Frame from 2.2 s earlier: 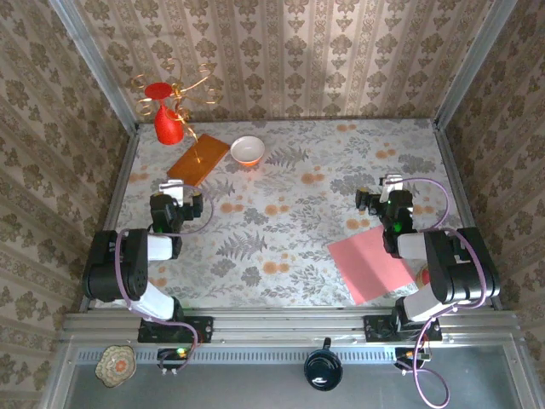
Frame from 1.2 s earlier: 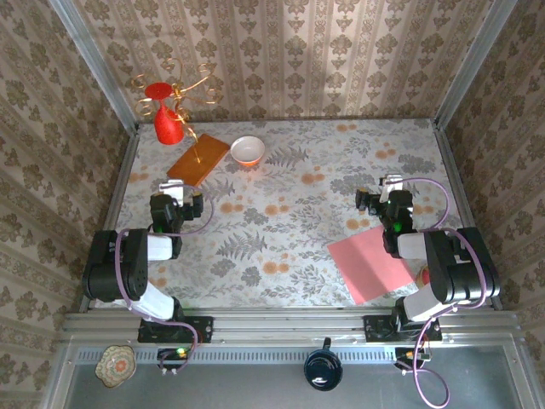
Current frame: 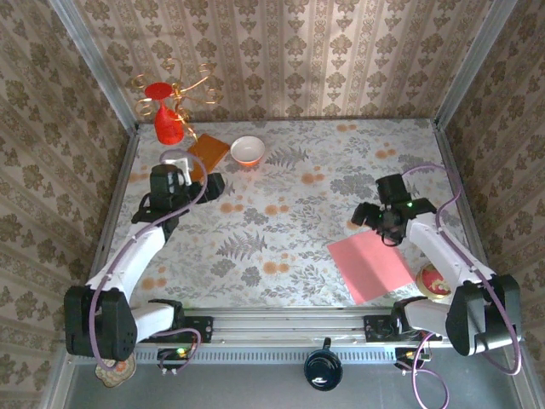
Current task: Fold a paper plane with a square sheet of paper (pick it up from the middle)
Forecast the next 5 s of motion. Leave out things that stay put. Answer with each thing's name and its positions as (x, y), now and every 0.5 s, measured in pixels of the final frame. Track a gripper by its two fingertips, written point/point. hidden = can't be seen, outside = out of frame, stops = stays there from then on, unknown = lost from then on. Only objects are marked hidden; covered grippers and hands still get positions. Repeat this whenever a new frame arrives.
pink sheet of paper: (370, 263) (370, 263) (363, 239) (333, 222) (319, 222) (315, 219) (309, 213) (304, 211) (301, 209) (297, 207) (291, 201)
robot's left gripper: (193, 184)/(219, 178) (215, 189)/(241, 185) (218, 188)/(243, 183) (218, 189)/(242, 182) (220, 192)/(244, 185) (271, 197)/(294, 196) (287, 208)/(307, 206) (285, 208)/(305, 206) (284, 210)/(305, 207) (283, 210)/(304, 205) (280, 210)/(292, 207)
robot's right gripper: (361, 219)/(388, 230) (351, 233)/(373, 247) (343, 212)/(365, 224) (294, 201)/(316, 204) (303, 196)/(325, 199) (339, 217)/(353, 225) (329, 208)/(342, 214) (324, 205)/(335, 210) (323, 210)/(331, 214) (311, 207)/(318, 211) (312, 208)/(318, 213)

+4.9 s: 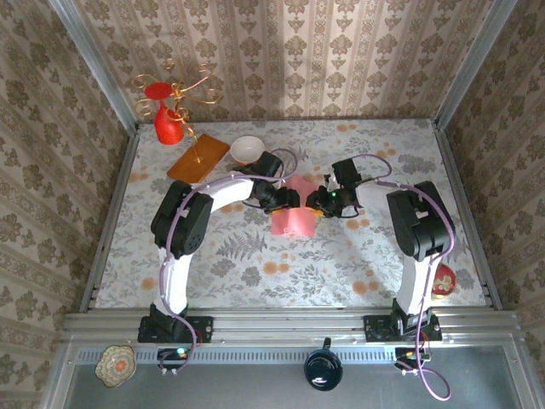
pink sheet of paper: (295, 205) (277, 183) (289, 172) (285, 171) (282, 170) (284, 174) (290, 178) (300, 185) (279, 219) (290, 224) (292, 224)
robot's left gripper: (282, 210)/(297, 207) (273, 188)/(280, 184) (282, 174)/(286, 171) (275, 172)/(279, 168) (276, 173)/(279, 169) (275, 176)/(279, 172) (255, 186)/(268, 175) (234, 194)/(252, 180) (237, 205)/(256, 192) (256, 227)/(275, 220) (272, 224)/(287, 221)
robot's right gripper: (308, 206)/(314, 210) (313, 191)/(323, 200) (297, 171)/(305, 180) (297, 170)/(302, 176) (289, 170)/(294, 178) (295, 168)/(297, 172) (306, 174)/(306, 174) (297, 177)/(298, 177) (280, 207)/(280, 207) (290, 216)/(291, 216) (300, 221)/(301, 222)

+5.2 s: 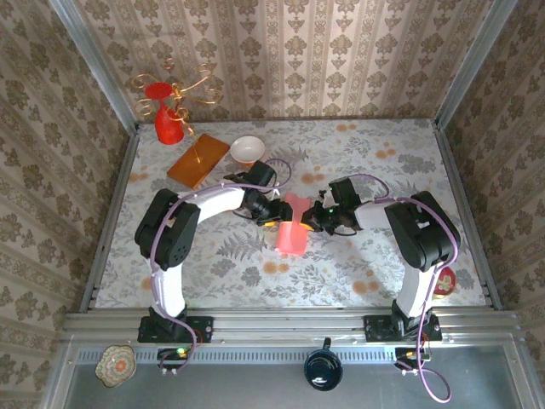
robot's left gripper: (276, 223)/(290, 220) (276, 226)/(286, 225) (275, 227)/(285, 227) (275, 228)/(286, 228) (275, 229)/(286, 229) (275, 229)/(286, 229) (274, 230)/(286, 229) (270, 224)/(282, 223) (290, 220)/(295, 220) (291, 230)/(295, 229) (276, 230)/(279, 230)
robot's right gripper: (301, 222)/(301, 222) (302, 218)/(306, 221) (324, 205)/(330, 210) (323, 209)/(329, 214) (311, 215)/(317, 219) (302, 225)/(306, 227) (302, 231)/(305, 232) (304, 232)/(304, 232) stops

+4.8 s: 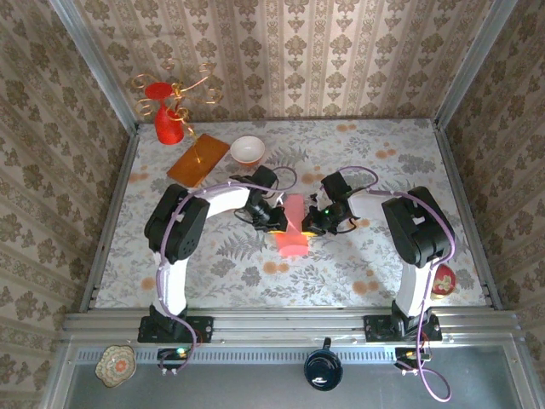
robot's left gripper: (281, 232)/(284, 232) (266, 220)/(269, 219) (286, 219)/(289, 218) (263, 203)/(265, 202) (290, 217)/(292, 216) (281, 204)/(283, 203) (263, 189)/(266, 188) (287, 223)/(289, 223) (277, 241)/(279, 240) (275, 232)/(277, 232) (281, 246)/(283, 246)

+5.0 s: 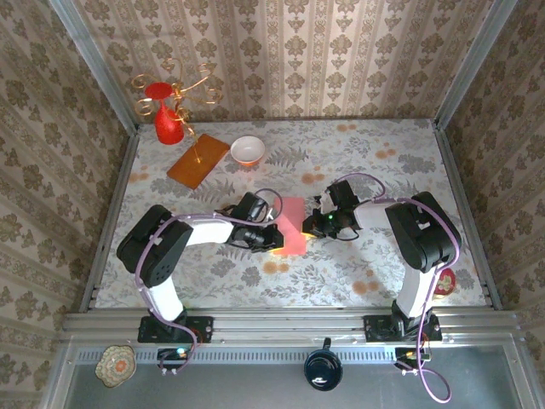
pink sheet of paper: (290, 226) (290, 226) (290, 225) (294, 227) (300, 230) (303, 232) (304, 232) (302, 232) (294, 232) stops
robot's left gripper: (281, 246)/(283, 246) (263, 248)/(265, 247) (283, 246)/(285, 245) (260, 256)/(262, 255) (245, 239)/(252, 236) (268, 227)/(279, 223) (289, 216)/(300, 212) (295, 218)/(303, 214) (281, 222)/(288, 218) stops
robot's right gripper: (305, 234)/(305, 234) (305, 233)/(306, 233) (305, 233)/(306, 233) (311, 233)/(311, 234) (312, 226)/(319, 229) (324, 228)/(332, 233) (329, 217)/(340, 225) (328, 219)/(338, 226) (311, 241)/(321, 246) (307, 248)/(314, 252) (305, 246)/(310, 249)

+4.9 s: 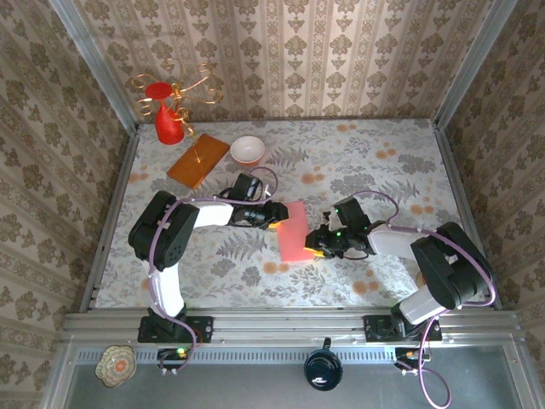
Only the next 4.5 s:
robot's right gripper: (305, 246)/(310, 249) (307, 247)/(309, 248) (311, 251)/(311, 251) (306, 247)/(307, 247) (296, 240)/(297, 240) stops

